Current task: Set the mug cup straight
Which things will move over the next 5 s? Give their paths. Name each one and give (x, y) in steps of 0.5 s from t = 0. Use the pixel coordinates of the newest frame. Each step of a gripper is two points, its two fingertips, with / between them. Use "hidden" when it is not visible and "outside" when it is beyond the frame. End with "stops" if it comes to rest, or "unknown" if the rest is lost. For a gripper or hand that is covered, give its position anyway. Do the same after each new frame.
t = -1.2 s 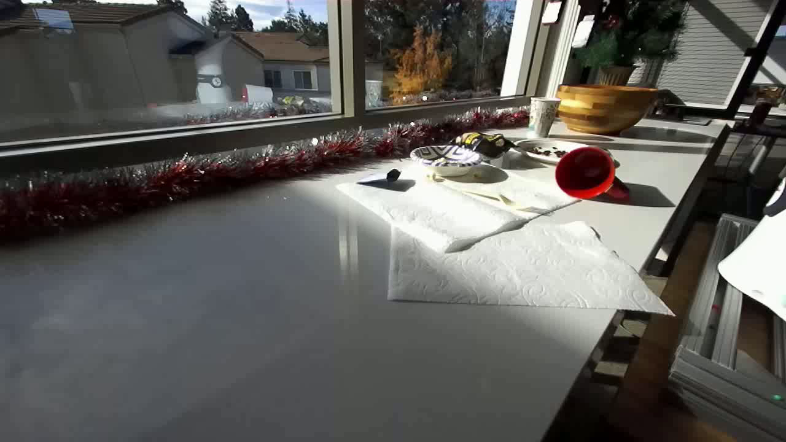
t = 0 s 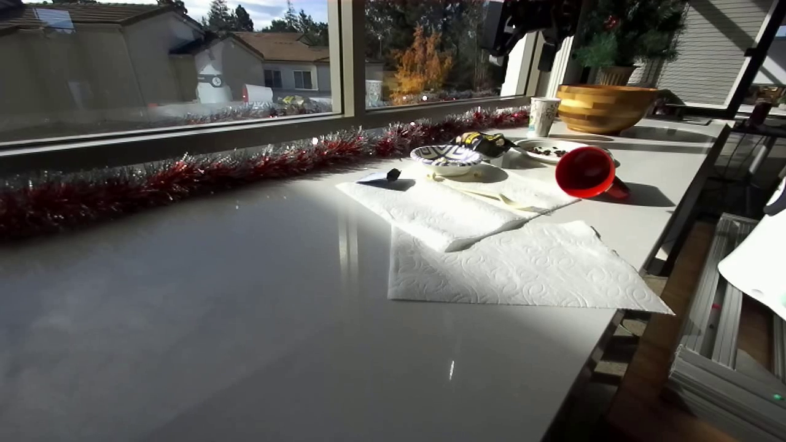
white mug with red interior and handle: (589, 174) (589, 174) (589, 174) (589, 174) (589, 174) (591, 172) (593, 168) (591, 166) (591, 162) (590, 153) (582, 141)
embossed white paper towel: (521, 266) (521, 266) (521, 266) (521, 266) (521, 266) (530, 268) (544, 271) stops
embossed white paper towel: (457, 204) (457, 204) (457, 204) (457, 204) (457, 204) (462, 204) (471, 206) stops
gripper: (542, 69)/(499, 81) (587, 72)/(544, 102) (617, 77)/(577, 115) (609, 91)/(580, 132) (601, 106)/(585, 149) (596, 115)/(588, 152) (591, 134)/(589, 148) (583, 138)/(582, 147) (583, 137)/(582, 142) (586, 122)/(586, 126) (587, 106)/(586, 110)

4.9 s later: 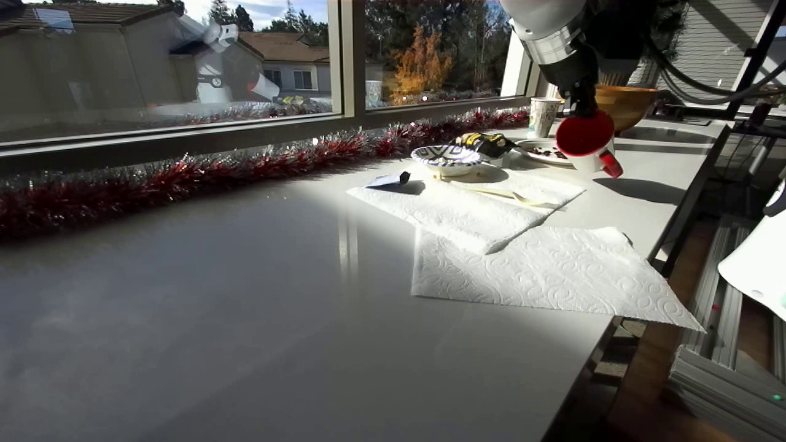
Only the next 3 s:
white mug with red interior and handle: (588, 144) (567, 133) (551, 124) (570, 123) (571, 125) (539, 124) (527, 144)
gripper: (587, 111)/(586, 115) (575, 95)/(573, 98) (560, 90)/(558, 91) (583, 91)/(583, 91) (584, 99)/(584, 99) (555, 100)/(553, 99) (545, 122)/(543, 121)

